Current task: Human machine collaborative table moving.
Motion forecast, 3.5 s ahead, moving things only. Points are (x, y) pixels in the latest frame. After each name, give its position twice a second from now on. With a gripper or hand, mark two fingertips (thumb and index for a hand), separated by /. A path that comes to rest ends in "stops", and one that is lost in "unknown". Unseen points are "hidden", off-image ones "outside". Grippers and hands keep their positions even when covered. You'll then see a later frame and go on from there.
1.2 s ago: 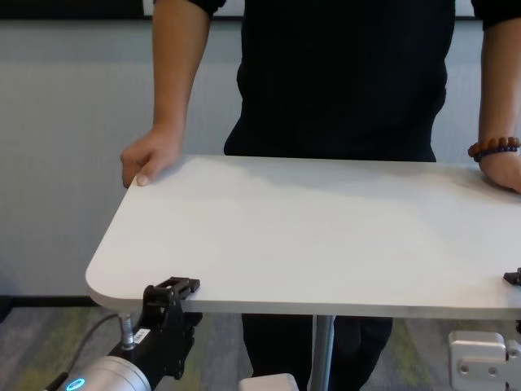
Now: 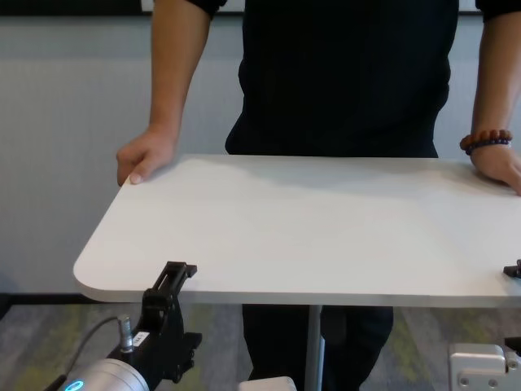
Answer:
white table: (314, 231) (312, 231) (309, 231) (308, 231) (307, 230) (306, 229) stops
left gripper: (194, 269)/(199, 338) (158, 270)/(172, 349) (122, 272)/(145, 360) (110, 289)/(153, 372) (119, 290)/(180, 356) (119, 239)/(186, 299) (115, 227)/(181, 290) (117, 233)/(181, 297)
right gripper: (505, 270)/(506, 342) (499, 262)/(488, 338) (493, 254)/(470, 333) (488, 240)/(448, 316) (481, 212)/(424, 279) (464, 169)/(402, 231) (459, 156)/(398, 223) (460, 158)/(400, 228)
hand on the left: (134, 179)/(121, 183) (133, 181)/(118, 185) (131, 182)/(116, 186) (129, 183)/(115, 187) (128, 183)/(114, 187) (126, 184)/(112, 188) (122, 186)/(109, 191) (119, 189)/(104, 194)
hand on the right: (519, 192)/(519, 185) (518, 193)/(519, 187) (516, 193)/(519, 188) (514, 193)/(519, 190) (512, 193)/(519, 191) (505, 189)/(515, 188) (501, 187)/(511, 185) (498, 185)/(507, 182)

